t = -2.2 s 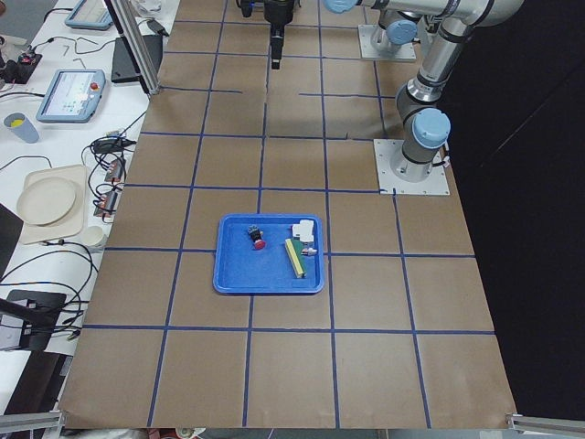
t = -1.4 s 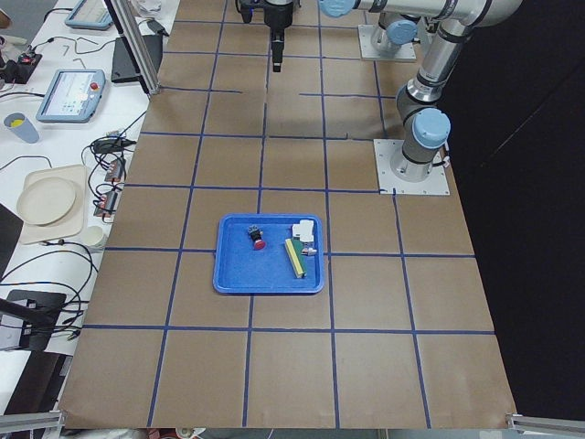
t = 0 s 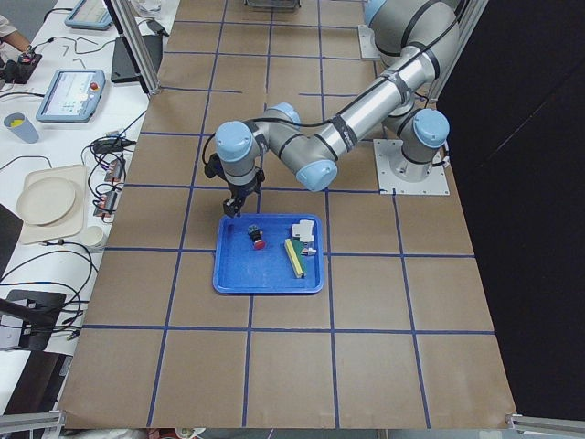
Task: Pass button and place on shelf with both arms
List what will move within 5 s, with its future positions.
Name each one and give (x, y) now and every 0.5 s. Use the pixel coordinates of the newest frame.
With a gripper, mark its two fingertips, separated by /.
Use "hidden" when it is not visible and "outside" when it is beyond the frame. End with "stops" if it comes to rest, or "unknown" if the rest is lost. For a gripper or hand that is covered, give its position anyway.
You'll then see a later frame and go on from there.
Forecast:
robot's left gripper: (239, 214)/(257, 193) (242, 237)/(265, 221) (247, 247)/(270, 232) (249, 246)/(271, 233) (249, 248)/(271, 235) (251, 252)/(272, 239) (255, 250)/(269, 242) (257, 247)/(267, 241) (258, 208)/(269, 203) (264, 140)/(276, 136) (273, 84)/(285, 82)

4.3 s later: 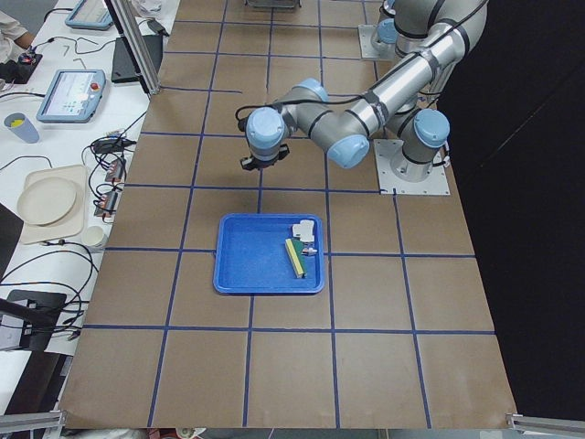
robot's left gripper: (259, 167)/(271, 162) (270, 103)/(282, 101) (280, 57)/(292, 56) (287, 37)/(298, 38) (279, 35)/(290, 34) stops
robot's right gripper: outside outside outside outside outside/(299, 1) (280, 1)/(304, 3) (279, 6)/(304, 7) (280, 15)/(304, 15) (275, 12)/(300, 13) (272, 16)/(297, 16) (276, 20)/(300, 20)

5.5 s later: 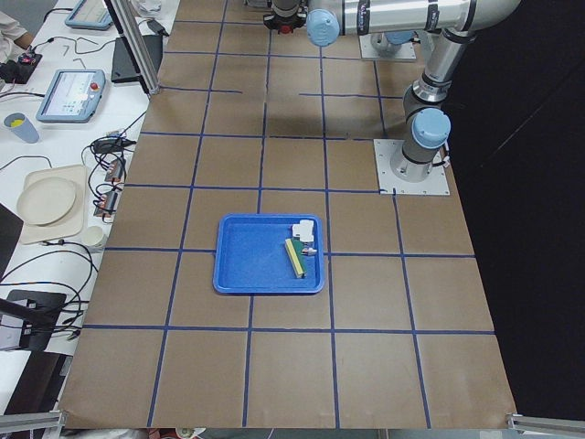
robot's left gripper: (279, 34)/(290, 33) (279, 34)/(290, 33) (279, 34)/(290, 33) (279, 34)/(290, 33) (278, 35)/(290, 34) (271, 34)/(296, 32) (264, 43)/(289, 39) (257, 76)/(281, 67) (245, 93)/(266, 78) (235, 88)/(248, 68) (257, 86)/(263, 65)
robot's right gripper: (279, 21)/(303, 20) (280, 21)/(302, 21) (285, 22)/(297, 22) (284, 22)/(296, 21) (284, 21)/(295, 21) (283, 20)/(294, 20) (276, 12)/(287, 13) (275, 2)/(282, 2) outside outside outside

